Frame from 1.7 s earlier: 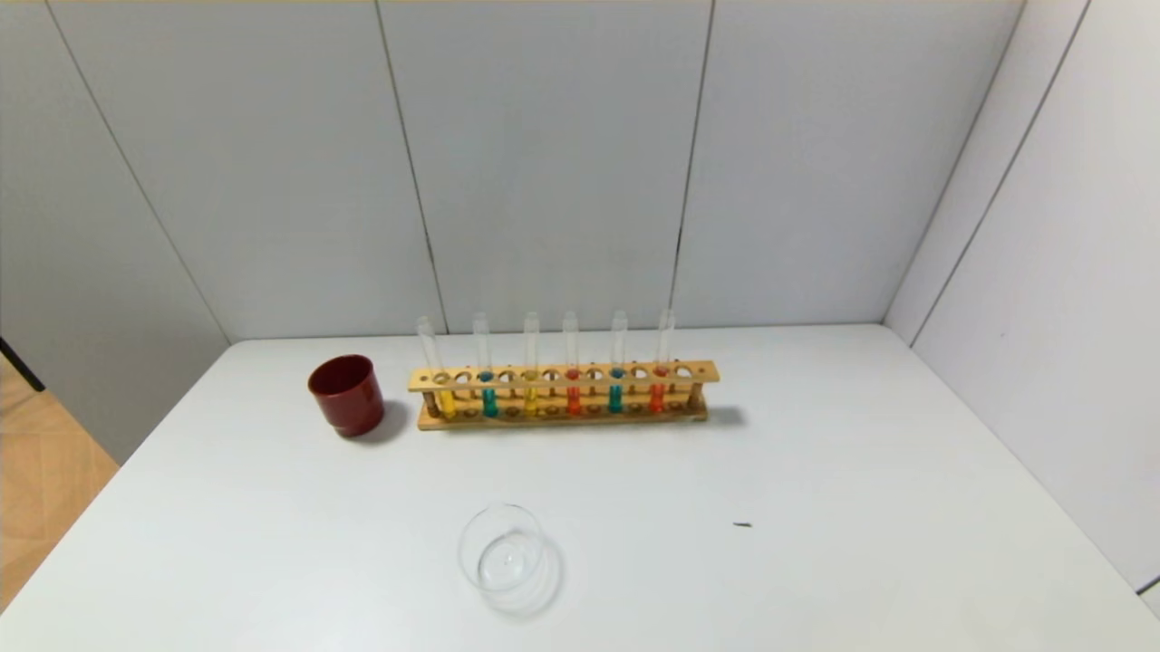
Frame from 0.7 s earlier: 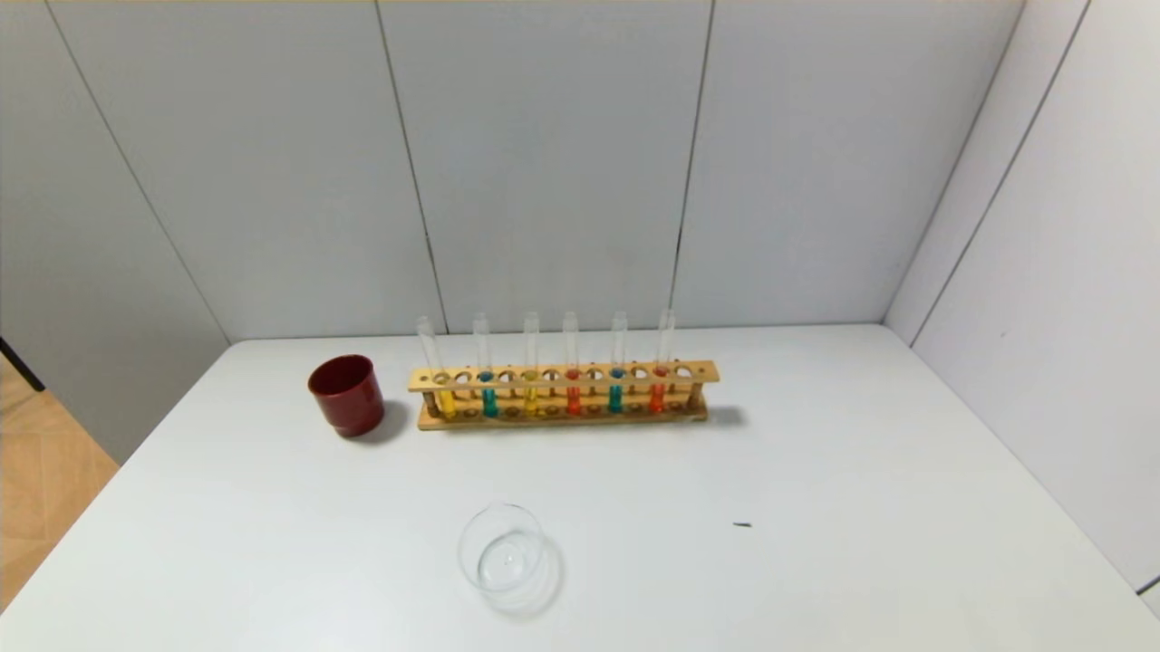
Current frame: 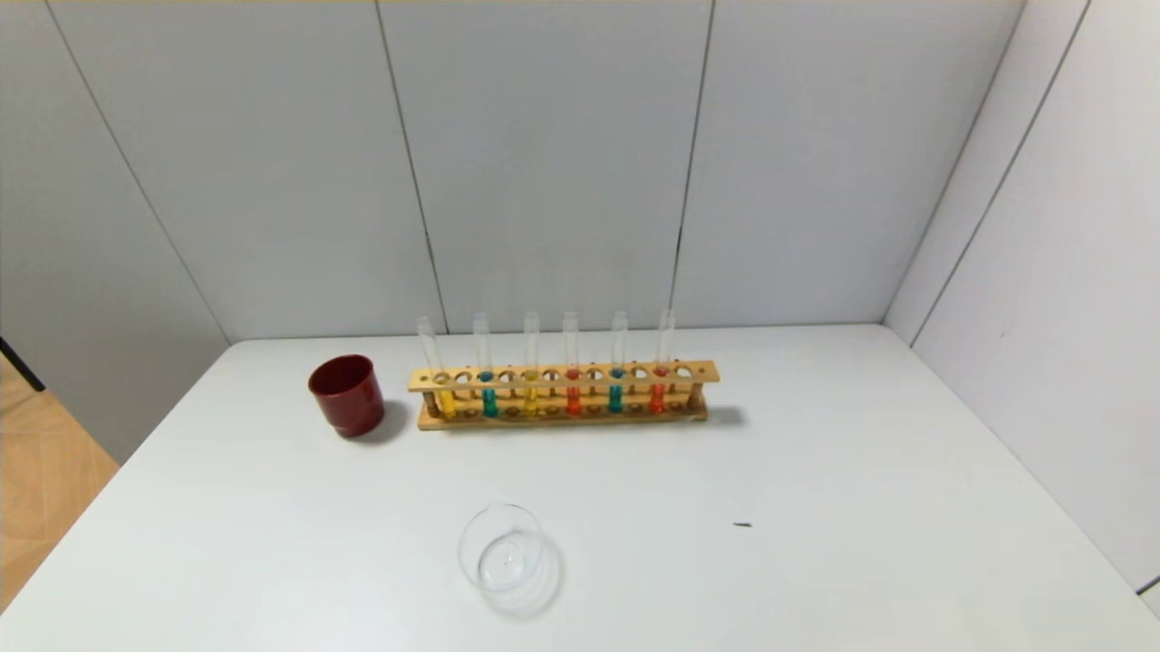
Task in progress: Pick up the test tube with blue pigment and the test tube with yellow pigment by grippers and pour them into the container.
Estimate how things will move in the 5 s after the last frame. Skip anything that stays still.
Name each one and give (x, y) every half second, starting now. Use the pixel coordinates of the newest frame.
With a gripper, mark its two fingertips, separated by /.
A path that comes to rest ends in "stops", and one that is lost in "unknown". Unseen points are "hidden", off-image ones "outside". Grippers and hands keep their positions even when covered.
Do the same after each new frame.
robot's left gripper: outside outside/(33, 552) (66, 290)/(198, 309) (264, 267)/(356, 280) (348, 308)/(426, 321) (368, 329)/(442, 340) (381, 341)/(452, 349) (386, 345)/(456, 354) (388, 345)/(457, 354) (391, 341)/(460, 350) (400, 343)/(451, 349)

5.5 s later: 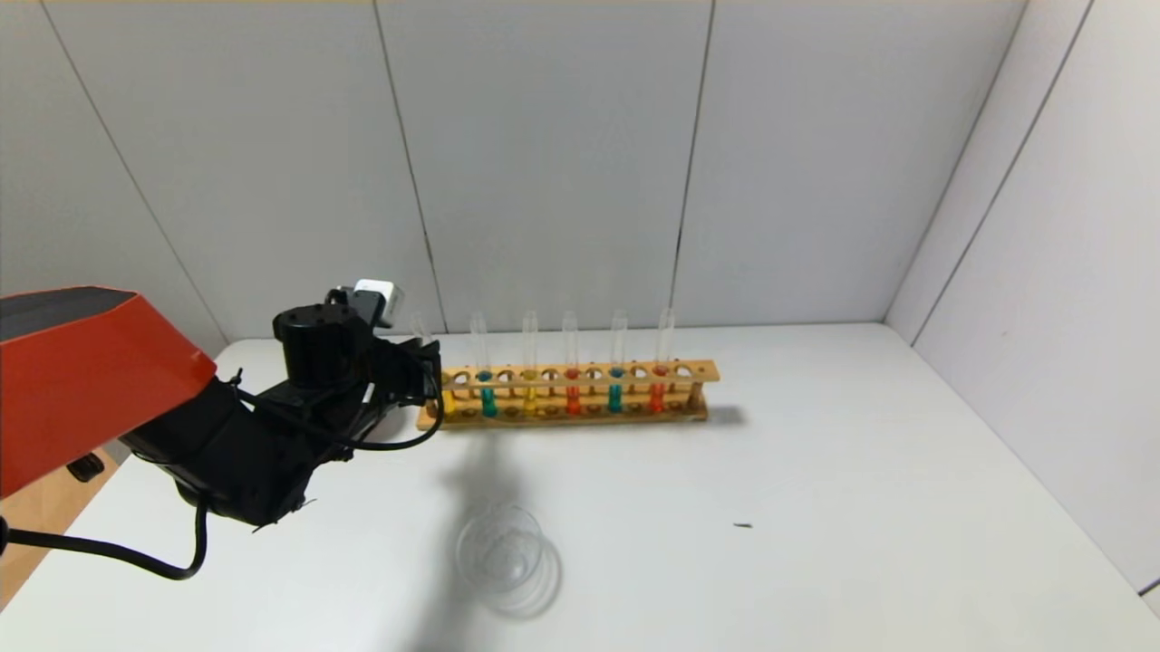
test tube with yellow pigment: (433, 368) (433, 366) (435, 357) (434, 347) (429, 335) (421, 319) (409, 308) (398, 303) (379, 364) (369, 451) (378, 510)
robot's left gripper: (419, 346)/(430, 347) (418, 346)/(429, 347) (428, 339)/(439, 340) (430, 331)/(441, 333) (426, 315)/(437, 317) (413, 297)/(424, 299) (408, 278)/(419, 279) (394, 272)/(406, 274) (377, 334)/(390, 337) (377, 418)/(390, 424) (402, 484)/(413, 494)

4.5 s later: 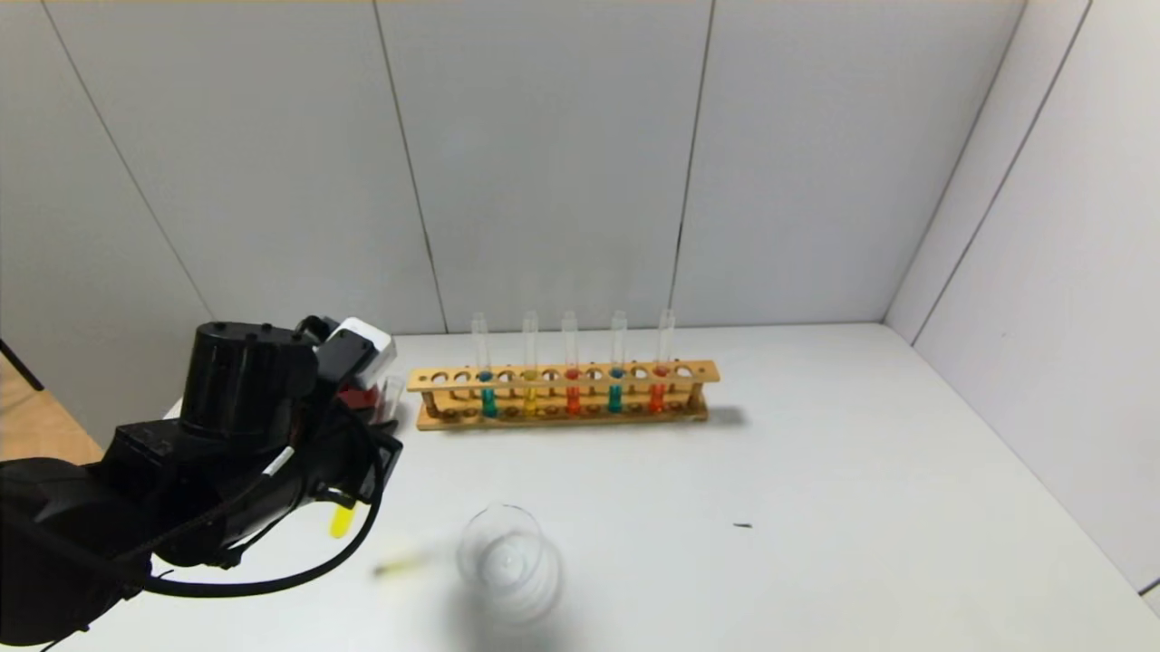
test tube with yellow pigment: (368, 456) (378, 514) (386, 562) (385, 579) (384, 581) (381, 581) (375, 582) (382, 576) stops
robot's left gripper: (379, 424)/(392, 430) (404, 485)/(415, 495) (418, 520)/(428, 533) (423, 536)/(431, 549) (424, 542)/(431, 556) (425, 544)/(432, 558) (423, 545)/(429, 560) (426, 539)/(431, 553) (436, 540)/(442, 555) stops

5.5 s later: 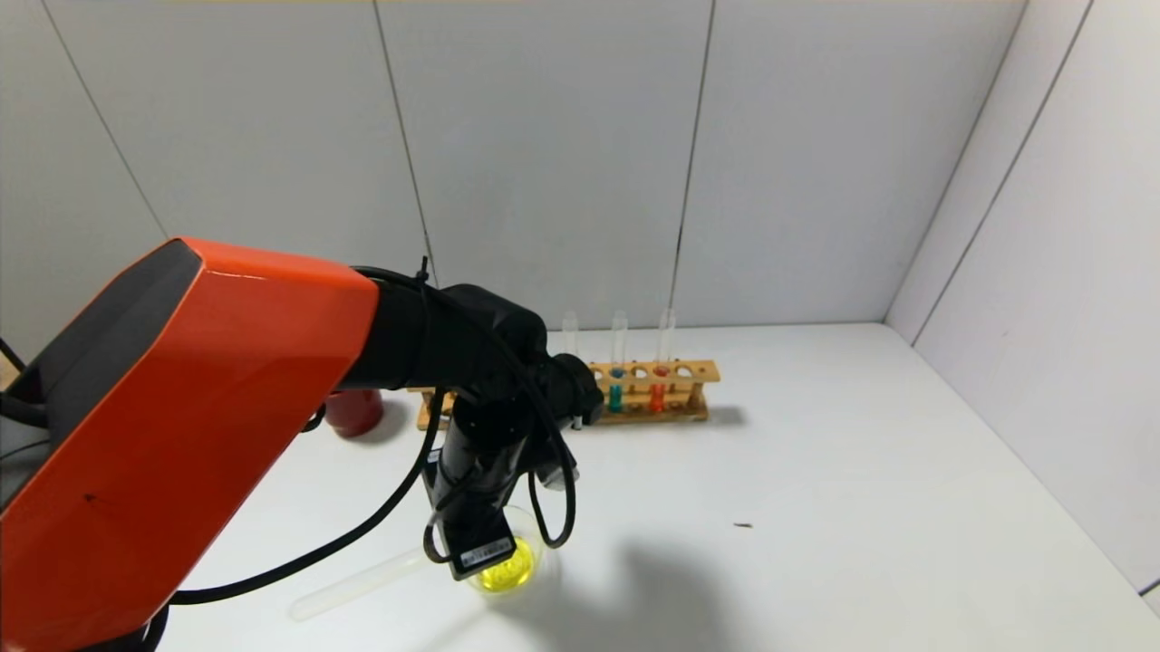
test tube with yellow pigment: (406, 565) (404, 565) (394, 573) (390, 578) (390, 578) (393, 574) (416, 561) (410, 499) (364, 426) (309, 351) (292, 289)
robot's left gripper: (453, 538)/(458, 552) (457, 537)/(461, 551) (445, 550)/(450, 565) (441, 555)/(445, 570) (439, 557)/(444, 571) (442, 545)/(448, 560) (467, 516)/(477, 527) (453, 438)/(467, 445) (377, 350)/(393, 353) (300, 285)/(317, 285) (280, 239)/(295, 238)

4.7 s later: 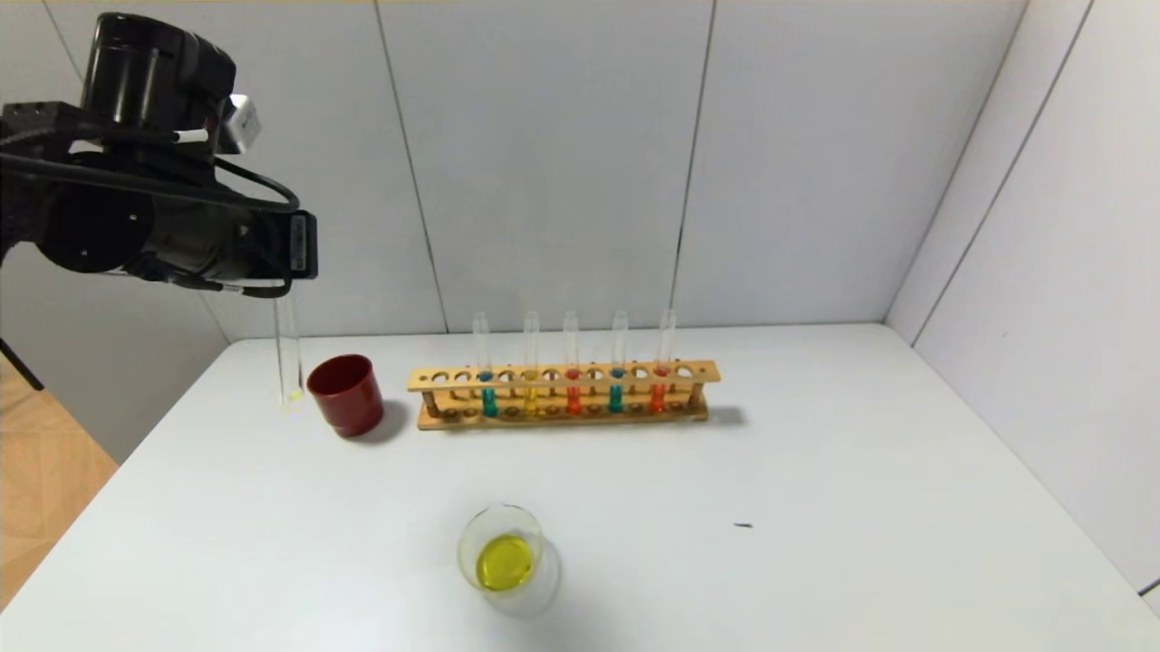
test tube with yellow pigment: (286, 313) (297, 283) (305, 310) (318, 332) (325, 348) (330, 361) (334, 369) (335, 369) (335, 369) hidden hidden
robot's left gripper: (280, 256)/(296, 256) (286, 236)/(300, 235) (288, 274)/(301, 271) (302, 292)/(314, 289) (309, 311)/(321, 307) (317, 328)/(328, 325) (312, 337)/(334, 331) (281, 340)/(354, 321) (297, 335)/(390, 324) (353, 350)/(453, 350) (401, 343)/(492, 343)

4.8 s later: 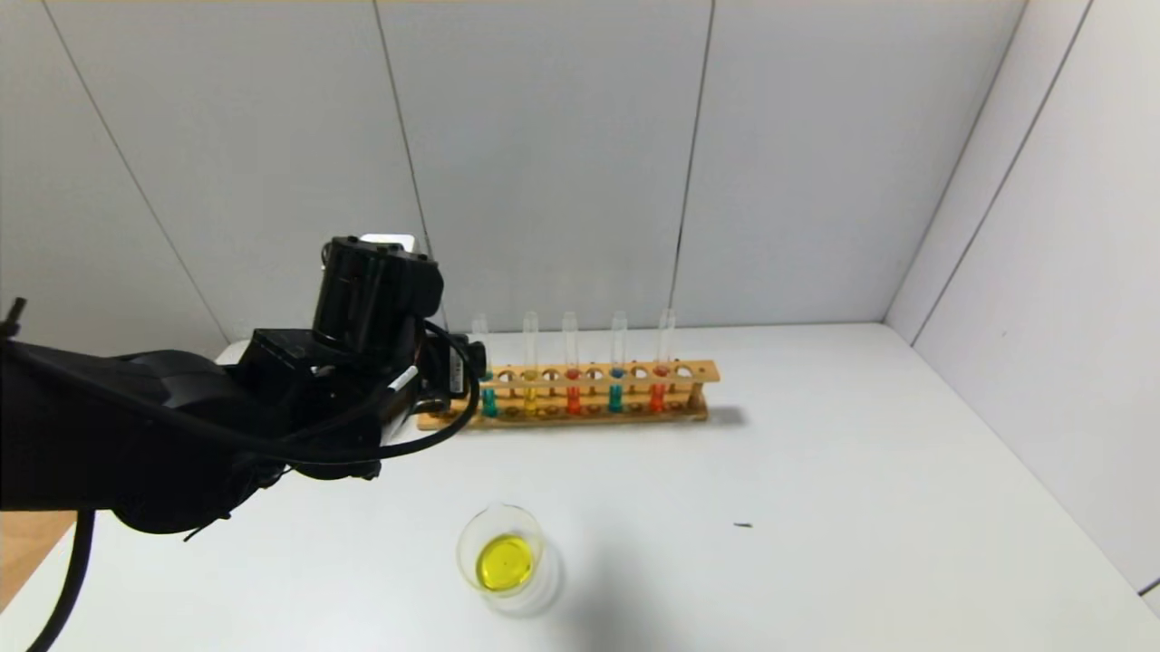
test tube with blue pigment: (484, 364) (484, 364) (484, 364) (484, 364) (484, 364) (486, 364) (484, 361) (479, 329) (478, 301) (471, 302) (446, 363)
robot's left gripper: (380, 349)/(476, 348) (429, 344)/(514, 345) (431, 334)/(508, 333) (439, 338)/(512, 337) (449, 339)/(514, 338) (478, 343)/(492, 343) (479, 342)/(490, 342) (474, 310)/(486, 311) (468, 278)/(480, 278) (460, 270)/(473, 270) (444, 328)/(458, 331)

